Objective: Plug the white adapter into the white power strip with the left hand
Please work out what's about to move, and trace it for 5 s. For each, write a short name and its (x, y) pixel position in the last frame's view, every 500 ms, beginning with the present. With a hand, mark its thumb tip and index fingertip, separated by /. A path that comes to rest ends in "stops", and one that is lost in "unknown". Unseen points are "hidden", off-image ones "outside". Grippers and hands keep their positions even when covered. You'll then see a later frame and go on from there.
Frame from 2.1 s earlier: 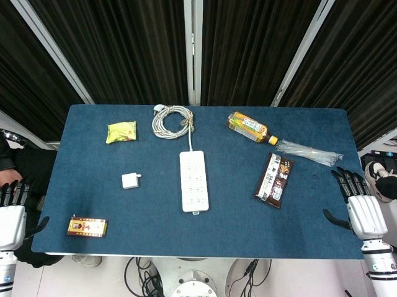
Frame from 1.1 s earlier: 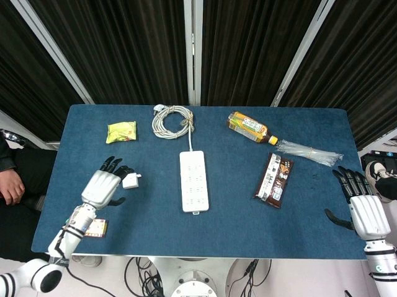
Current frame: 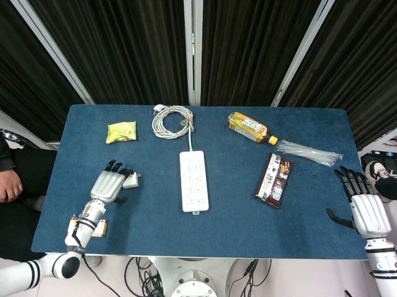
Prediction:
white adapter: (130, 180) (129, 177) (128, 173) (128, 173) (129, 171) (131, 169) (136, 173) (139, 175) hidden (135, 175) (141, 175)
left robot hand: (127, 198)/(133, 172) (127, 195)/(133, 169) (128, 190)/(131, 165) (127, 184)/(130, 164) (127, 178)/(128, 162) (129, 175)/(131, 159) (133, 177)/(141, 162) (136, 179)/(144, 166) (135, 178)/(142, 164) (135, 179)/(136, 161) (141, 179)/(142, 160)
right robot hand: (327, 209)/(335, 170) (327, 209)/(335, 170) (328, 210)/(337, 171) (330, 211)/(340, 172) (332, 211)/(342, 172) (333, 212)/(344, 173) (335, 214)/(347, 175) (336, 214)/(348, 175) (337, 214)/(350, 176) (340, 215)/(353, 176) (342, 215)/(356, 176)

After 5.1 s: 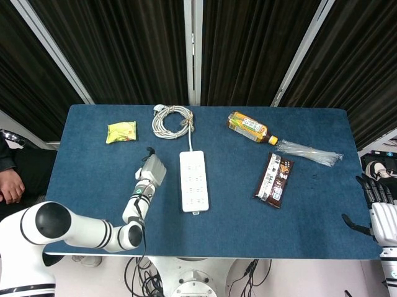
white adapter: (142, 175) hidden (143, 174) (144, 173) (144, 172) (145, 171) (163, 162) (189, 160) (193, 162) stops
left robot hand: (142, 179)/(143, 160) (145, 178)/(155, 161) (144, 181)/(150, 162) (145, 181)/(149, 161) (144, 180)/(148, 161) (145, 179)/(148, 160) (163, 169)/(163, 153) (189, 167)/(190, 153) (193, 168)/(194, 154) stops
right robot hand: (342, 215)/(356, 176) (342, 215)/(355, 176) (345, 210)/(357, 170) (344, 207)/(355, 168) (343, 208)/(354, 168) (342, 208)/(353, 169) (344, 211)/(355, 172) (349, 212)/(361, 172) stops

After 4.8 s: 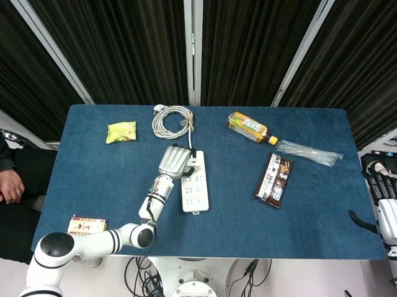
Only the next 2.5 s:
left robot hand: (194, 169)/(194, 156) (192, 169)/(192, 156) (190, 170)/(190, 157) (190, 170)/(192, 157) (189, 174)/(194, 155) (181, 163)/(184, 139)

